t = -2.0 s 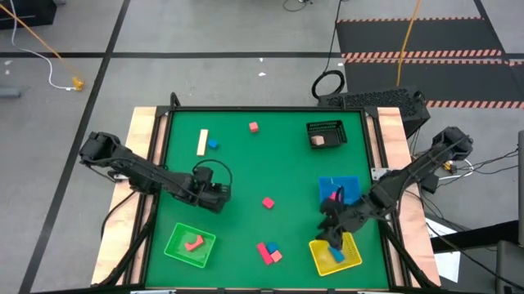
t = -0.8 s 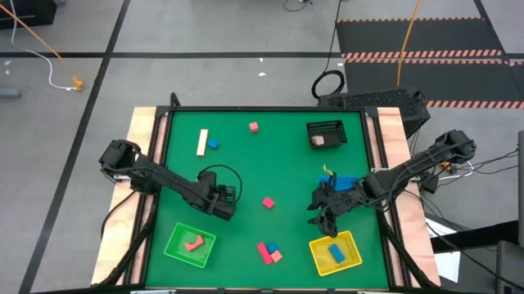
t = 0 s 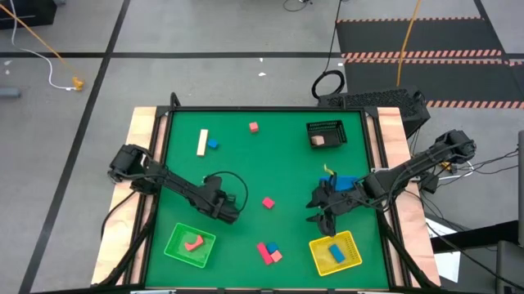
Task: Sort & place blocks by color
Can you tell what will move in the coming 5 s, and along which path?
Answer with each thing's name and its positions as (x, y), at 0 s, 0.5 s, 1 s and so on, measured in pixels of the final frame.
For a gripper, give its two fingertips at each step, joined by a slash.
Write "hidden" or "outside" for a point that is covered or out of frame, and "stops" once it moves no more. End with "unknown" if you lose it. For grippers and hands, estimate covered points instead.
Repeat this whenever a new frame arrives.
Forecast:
small plain wooden block: hidden (240, 190) (255, 190) (265, 189) (266, 189) hidden hidden hidden (337, 137) stops
robot's left gripper: (209, 190)/(215, 192) (236, 189)/(240, 194) (262, 192)/(264, 199) (264, 186)/(266, 193) (265, 182)/(268, 192) (261, 177)/(264, 189) (244, 153)/(249, 162) (221, 140)/(227, 145) (215, 140)/(221, 144) (237, 146)/(242, 152) (238, 143)/(244, 148)
robot's right gripper: (306, 219)/(306, 208) (292, 192)/(298, 185) (272, 194)/(276, 191) (265, 190)/(268, 188) (266, 183)/(266, 183) (282, 169)/(283, 168) (319, 140)/(320, 139) (331, 126)/(333, 126) (327, 126)/(335, 124) (321, 127)/(330, 124) (307, 134)/(315, 131)

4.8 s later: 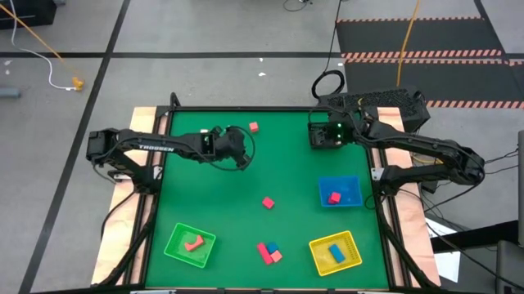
robot's left gripper: (240, 142)/(245, 147) (238, 158)/(243, 164) (239, 189)/(243, 195) (236, 196)/(240, 203) (227, 196)/(230, 203) (226, 187)/(230, 194) (224, 181)/(228, 188) (221, 177)/(224, 184) (216, 170)/(219, 178) (220, 156)/(223, 163) (247, 144)/(250, 151)
robot's right gripper: (314, 130)/(323, 128) (294, 142)/(300, 137) (269, 149)/(275, 145) (254, 138)/(262, 133) (248, 127)/(256, 123) (252, 128)/(263, 123) (250, 131)/(262, 126) (250, 128)/(262, 123) (248, 127)/(258, 123) (260, 126)/(270, 120) (288, 124)/(298, 116)

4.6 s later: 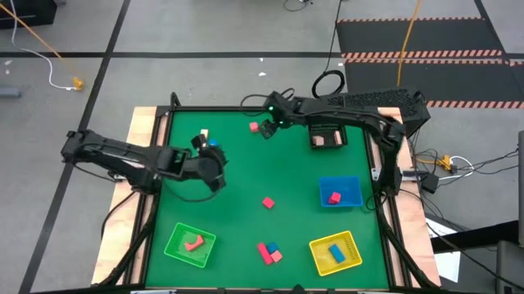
orange cube: (254, 127) (254, 127) (254, 127) (254, 127) (255, 126) (251, 133) (235, 171) (220, 209) (208, 234) (203, 240) (197, 243)
robot's left gripper: (224, 153)/(228, 160) (251, 140)/(254, 147) (253, 125)/(257, 131) (252, 121)/(256, 129) (251, 122)/(254, 129) (250, 125)/(253, 130) (251, 159)/(252, 164) (221, 210)/(223, 217) (193, 239)/(196, 246) (188, 240)/(191, 246) (211, 237)/(213, 243)
robot's right gripper: (266, 125)/(275, 118) (291, 123)/(301, 115) (299, 127)/(308, 120) (304, 126)/(313, 120) (303, 125)/(312, 120) (303, 125)/(312, 119) (303, 135)/(313, 132) (286, 160)/(292, 153) (276, 179)/(280, 169) (275, 184)/(278, 175) (266, 192)/(270, 184)

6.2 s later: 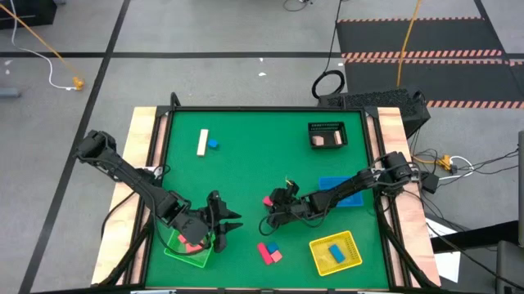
red cube: (268, 201) (273, 197) (277, 194) hidden hidden (333, 198) (333, 198) (332, 198) hidden hidden hidden
robot's left gripper: (242, 217)/(243, 224) (243, 212)/(245, 219) (246, 204)/(248, 211) (248, 201)/(250, 208) (248, 201)/(250, 208) (248, 201)/(250, 208) (248, 201)/(250, 208) (248, 201)/(250, 208) (248, 201)/(250, 208) (248, 202)/(250, 208) (248, 207)/(250, 214)
robot's right gripper: (265, 204)/(270, 196) (266, 207)/(269, 202) (280, 193)/(282, 188) (313, 185)/(317, 180) (334, 183)/(339, 180) (342, 190)/(348, 187) (339, 191)/(346, 188) (336, 196)/(346, 191) (315, 203)/(321, 198) (297, 210)/(296, 201) (288, 213)/(287, 202)

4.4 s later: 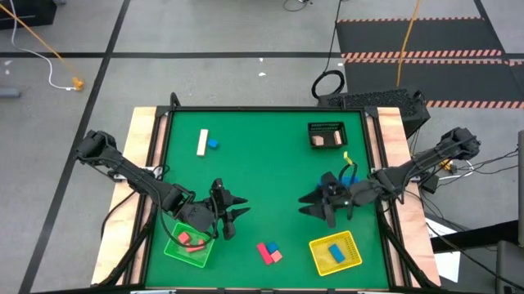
robot's left gripper: (248, 202)/(250, 208) (248, 205)/(250, 211) (248, 210)/(249, 216) (247, 211)/(249, 217) (244, 218)/(246, 225) stops
robot's right gripper: (299, 209)/(299, 201) (289, 209)/(288, 198) (284, 230)/(284, 220) (277, 248)/(276, 236) (273, 249)/(271, 237) (271, 251)/(268, 239) (271, 253)/(268, 241) (267, 254)/(264, 242) (266, 245)/(265, 235) (266, 240)/(266, 234) (269, 243)/(268, 233)

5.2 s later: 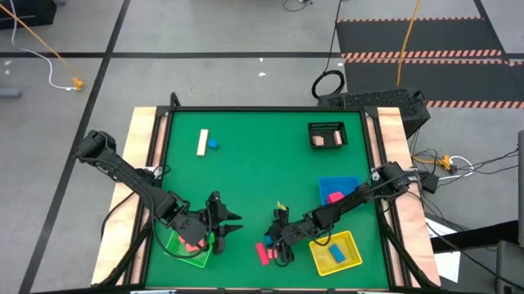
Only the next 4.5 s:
small blue block: (269, 240) (273, 237) hidden hidden (331, 252) (330, 254) (325, 257) stops
robot's left gripper: (242, 219)/(243, 226) (242, 219)/(243, 226) (242, 219)/(243, 226) (242, 219)/(243, 226) (242, 218)/(243, 225) (242, 217)/(243, 224) (243, 191)/(245, 197) (218, 154)/(223, 157) (195, 148)/(201, 150) (202, 145)/(208, 147)
robot's right gripper: (270, 242)/(269, 232) (270, 241)/(269, 234) (292, 240)/(294, 235) (331, 255)/(335, 251) (338, 256)/(343, 251) (335, 258)/(341, 252) (331, 264)/(337, 255) (314, 247)/(318, 236) (304, 218)/(308, 207) (301, 204)/(304, 193)

